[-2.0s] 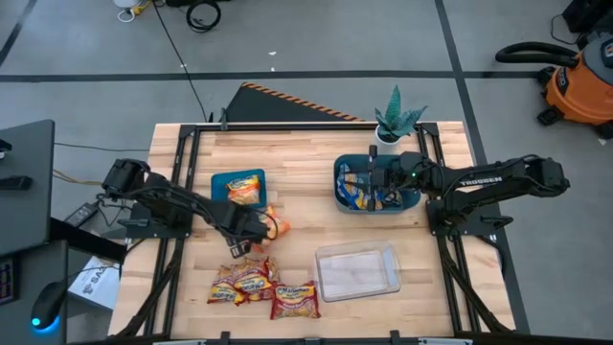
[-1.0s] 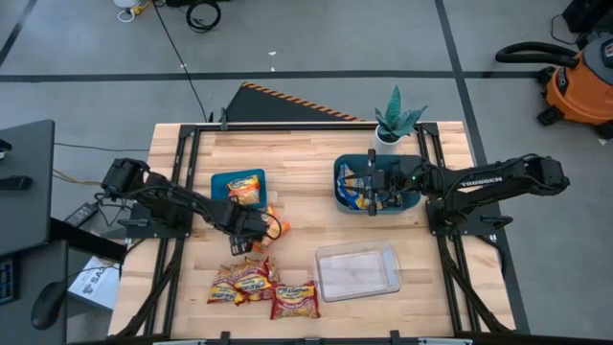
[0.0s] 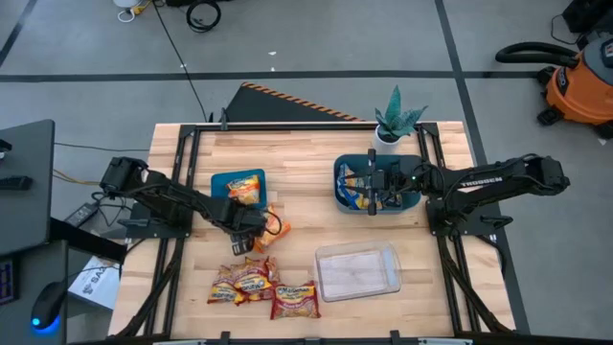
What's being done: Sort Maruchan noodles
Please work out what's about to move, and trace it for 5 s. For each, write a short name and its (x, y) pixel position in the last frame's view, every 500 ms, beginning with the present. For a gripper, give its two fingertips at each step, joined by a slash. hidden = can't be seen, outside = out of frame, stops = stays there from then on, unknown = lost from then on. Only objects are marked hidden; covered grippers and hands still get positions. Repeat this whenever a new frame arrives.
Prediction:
orange Maruchan noodle packet: (268, 228) (267, 215) (264, 200) (242, 178) (239, 190) stops
robot's left gripper: (242, 223)/(244, 230) (250, 214)/(250, 214) (252, 189)/(252, 189) (226, 167)/(226, 167) (223, 178)/(223, 178) (213, 173)/(218, 181) (234, 187)/(239, 194) (232, 192)/(237, 199) (245, 204)/(249, 212) (234, 202)/(237, 211) (219, 198)/(222, 206)

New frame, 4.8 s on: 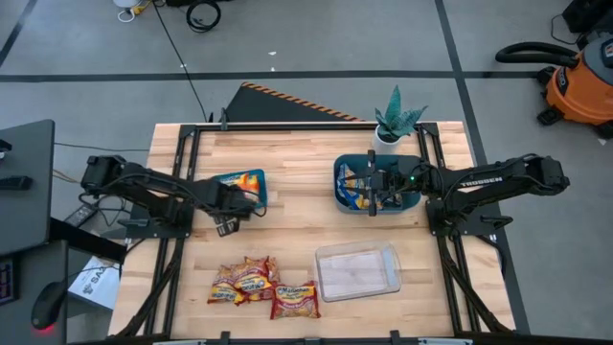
robot's left gripper: (221, 203)/(224, 211) (218, 196)/(221, 205) (242, 211)/(244, 219) (259, 245)/(260, 251) (254, 274)/(257, 278) (252, 271)/(256, 277) (255, 274)/(262, 283) (256, 277)/(260, 286) (257, 257)/(258, 265) (259, 259)/(259, 263) (250, 276)/(250, 279)
robot's right gripper: (340, 187)/(340, 179) (341, 187)/(340, 180) (341, 188)/(341, 180) (341, 187)/(341, 180) (340, 180)/(341, 173) (342, 170)/(343, 163) (340, 169)/(341, 161) (324, 186)/(323, 178) (308, 219)/(306, 212) (300, 242)/(297, 235) (303, 257)/(300, 247)

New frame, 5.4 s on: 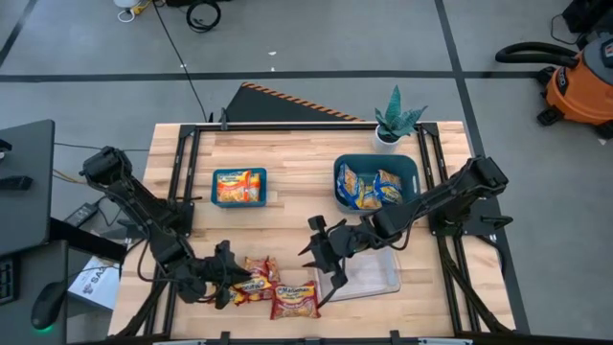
red Maruchan noodle packet: (249, 278) (249, 278) (249, 278) (249, 277) (250, 275) (251, 273) (252, 269) (253, 268) (253, 268) (262, 261) (294, 245)
robot's left gripper: (251, 275)/(252, 278) (250, 277)/(250, 280) (249, 278)/(248, 287) (237, 277)/(237, 287) (233, 276)/(234, 285) (234, 273)/(235, 282) (234, 274)/(235, 283) (237, 272)/(239, 282) stops
robot's right gripper: (303, 265)/(299, 255) (291, 253)/(287, 242) (291, 270)/(288, 259) (273, 297)/(269, 286) (271, 292)/(267, 282) (273, 293)/(268, 284) (272, 276)/(269, 268) (275, 269)/(272, 261) (270, 269)/(269, 266) (268, 256)/(267, 255) (293, 242)/(293, 242)

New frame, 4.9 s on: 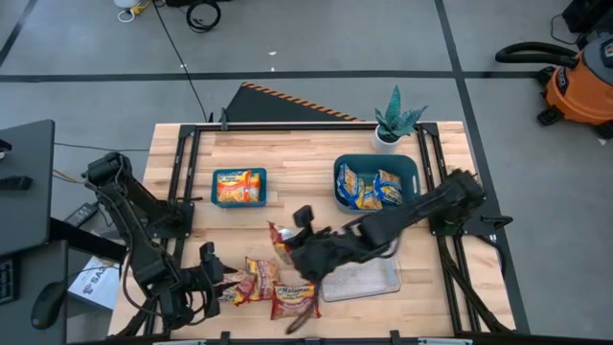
red Maruchan noodle packet: (289, 243) (311, 252) (333, 260) (345, 269) (344, 276) (346, 278) stops
red Maruchan noodle packet: (295, 301) (295, 301) (295, 301) (295, 301) (295, 301) (295, 301) (295, 301) (295, 301) (295, 299) (294, 288) (293, 277)
robot's left gripper: (239, 272)/(240, 282) (245, 258)/(248, 268) (248, 257)/(250, 267) (247, 258)/(249, 268) (247, 260)/(248, 270) (247, 260)/(248, 270) (247, 258)/(249, 268) (239, 268)/(240, 278) (240, 266)/(241, 276) (234, 274)/(234, 285) (237, 270)/(238, 280)
robot's right gripper: (283, 242)/(283, 242) (339, 260)/(338, 260) (341, 263)/(341, 263) (335, 272)/(335, 272) (359, 279)/(358, 275) (358, 275)/(357, 269) (313, 294)/(311, 286) (296, 300)/(292, 289) (298, 290)/(296, 283) (296, 286)/(296, 286) (287, 269)/(287, 269)

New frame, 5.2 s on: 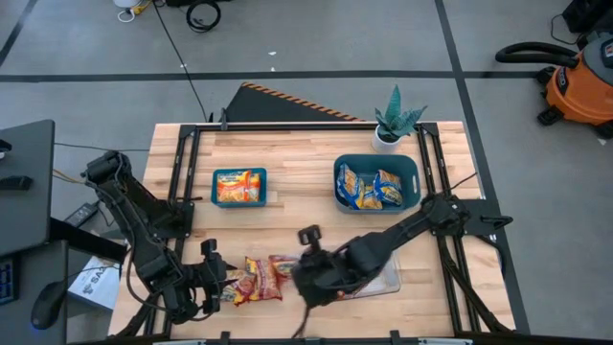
red Maruchan noodle packet: (293, 272) (333, 273) (339, 279) (337, 277) (337, 272) (338, 269) stops
robot's left gripper: (238, 269)/(238, 279) (238, 269)/(238, 280) (240, 265)/(241, 275) (243, 262)/(244, 273) (250, 266)/(252, 276) (252, 267)/(254, 277) (254, 257)/(256, 267) (250, 259)/(251, 269) (249, 270)/(249, 280) (252, 287)/(252, 296) (250, 296)/(250, 305)
robot's right gripper: (299, 262)/(299, 262) (344, 262)/(344, 262) (342, 279)/(342, 278) (341, 277)/(338, 270) (351, 264)/(346, 251) (312, 268)/(307, 252) (292, 284)/(286, 267) (294, 292)/(288, 277) (293, 299)/(287, 283) (289, 309)/(282, 294) (292, 308)/(284, 294)

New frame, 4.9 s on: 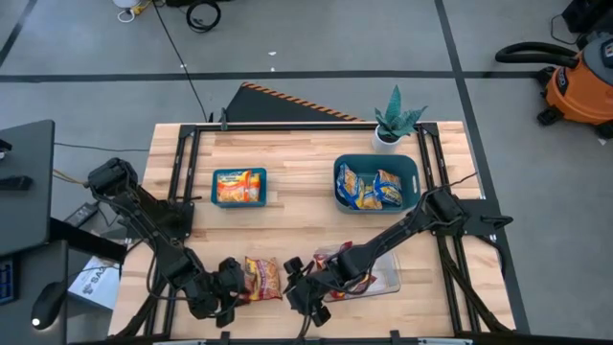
red Maruchan noodle packet: (262, 279) (262, 279) (262, 279) (262, 279) (262, 279) (262, 279) (263, 278) (264, 276) (265, 274) (268, 272) (274, 265)
robot's left gripper: (250, 294)/(250, 303) (258, 288)/(258, 298) (256, 292)/(256, 302) (245, 291)/(245, 301) (237, 297)/(237, 306) (234, 305)/(234, 314) (225, 291)/(226, 300) (221, 291)/(222, 300) (221, 294)/(223, 303) (225, 299)/(226, 308) (225, 300)/(226, 309)
robot's right gripper: (291, 309)/(284, 294) (293, 305)/(287, 290) (295, 306)/(289, 292) (290, 312)/(285, 297) (297, 322)/(292, 308) (284, 297)/(279, 283) (264, 311)/(259, 296) (262, 294)/(258, 282) (275, 279)/(272, 272) (276, 275)/(275, 274) (277, 267)/(277, 267)

